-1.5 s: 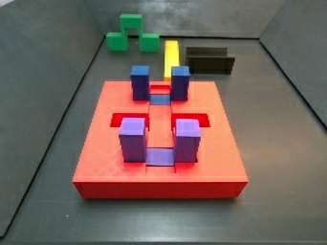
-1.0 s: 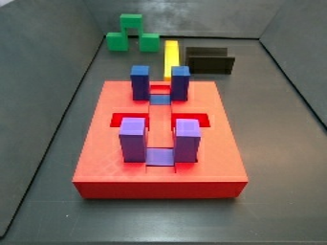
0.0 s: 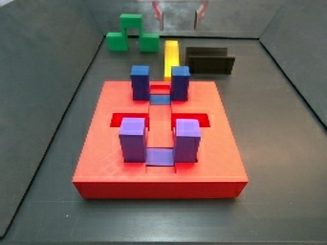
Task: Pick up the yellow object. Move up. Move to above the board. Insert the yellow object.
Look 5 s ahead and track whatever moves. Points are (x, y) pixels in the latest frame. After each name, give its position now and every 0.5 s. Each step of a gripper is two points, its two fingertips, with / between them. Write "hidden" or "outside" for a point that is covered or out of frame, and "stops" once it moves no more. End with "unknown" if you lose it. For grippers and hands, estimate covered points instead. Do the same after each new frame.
yellow bar: (172, 60) (172, 60) (172, 60) (172, 60) (172, 60) (171, 61) (163, 62) (164, 62) (165, 62) (166, 57) (167, 31)
gripper: (194, 26)/(162, 27) (193, 48)/(162, 49) (185, 57)/(155, 57) (181, 63)/(152, 62) (180, 64)/(151, 63) (179, 67)/(150, 65) (173, 67)/(155, 66) (171, 67)/(158, 66) (172, 67)/(159, 67) (172, 66)/(159, 66) (174, 48)/(160, 47)

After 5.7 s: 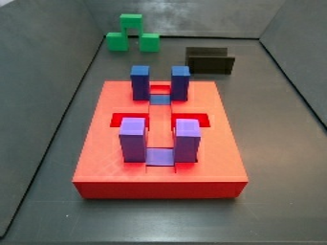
yellow bar: hidden hidden hidden hidden hidden (169, 37) (167, 61) (164, 84) (166, 99) (167, 111) (163, 120)
gripper: outside outside outside outside outside (183, 48)/(154, 46) (179, 81)/(154, 80) (175, 85)/(150, 84) (174, 96)/(149, 94) (175, 108)/(153, 107) (172, 117)/(150, 116)

